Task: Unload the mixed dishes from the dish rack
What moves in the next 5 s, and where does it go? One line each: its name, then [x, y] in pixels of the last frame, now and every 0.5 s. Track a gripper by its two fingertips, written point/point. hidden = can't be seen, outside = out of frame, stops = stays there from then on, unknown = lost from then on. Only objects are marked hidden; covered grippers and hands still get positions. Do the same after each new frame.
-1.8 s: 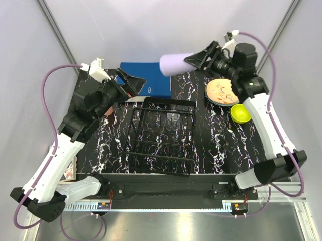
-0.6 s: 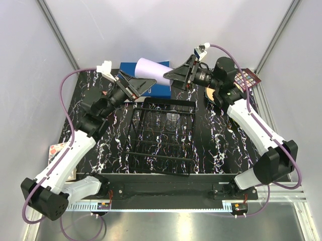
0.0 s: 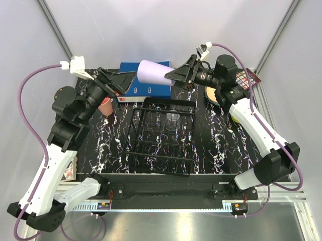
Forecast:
lavender plastic cup: [155, 73] [152, 77] [148, 82] [134, 78] [110, 63] hidden [84, 109] [86, 114] [87, 118] stops
robot's left gripper: [123, 74]/[136, 72] [131, 79]/[144, 75] [144, 78]/[145, 77] [137, 77]/[137, 77] [105, 56]/[106, 55] [76, 73]/[77, 72] [81, 98]/[82, 97] [86, 108]/[87, 108] [82, 112]/[91, 104] [69, 89]/[82, 74] [102, 92]/[117, 80]
robot's right gripper: [166, 76]/[169, 81] [161, 81]/[163, 85] [159, 82]/[160, 87] [157, 82]/[163, 89] [172, 84]/[185, 89] [185, 90]/[200, 94] [185, 91]/[200, 95] [183, 92]/[198, 96] [180, 89]/[195, 93] [180, 88]/[197, 91] [175, 91]/[190, 95]

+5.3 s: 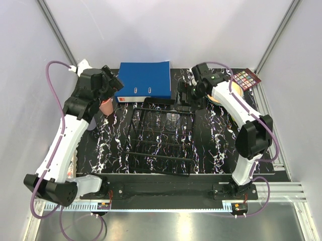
clear drinking glass: [172, 120] [172, 120] [172, 120] [173, 120] [176, 116] [181, 92] [168, 74] [155, 70] [147, 74] [135, 71] [101, 74]
robot's left gripper: [105, 93]/[120, 82] [105, 99]/[121, 87] [106, 100]/[121, 89] [106, 102]/[121, 91] [107, 101]/[122, 90] [106, 94]/[121, 83] [132, 78]/[139, 69] [142, 69]/[141, 64] [150, 71]/[150, 70] [136, 65]/[136, 64] [100, 68]/[101, 67]
robot's right gripper: [175, 107]/[190, 110] [172, 112]/[186, 115] [167, 116]/[180, 117] [168, 115]/[178, 115] [173, 113]/[185, 113] [180, 85]/[193, 86] [168, 65]/[177, 70] [159, 61]/[163, 67] [151, 65]/[155, 71] [165, 73]/[177, 81] [194, 91]/[210, 97]

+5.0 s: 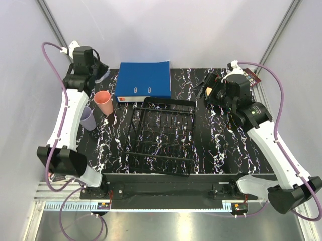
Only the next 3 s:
clear drinking glass: [101, 74] hidden [86, 94] [88, 101] [89, 105] [89, 102] hidden
robot's left gripper: [104, 67]/[105, 66] [85, 82]/[86, 81] [89, 88]/[90, 87] [91, 96]/[91, 95] [90, 102]/[95, 97] [84, 88]/[92, 74] [121, 55]/[134, 40]
robot's right gripper: [194, 89]/[209, 95] [197, 99]/[213, 104] [197, 101]/[213, 105] [193, 103]/[209, 108] [192, 103]/[208, 108] [191, 101]/[207, 106] [190, 97]/[207, 101]

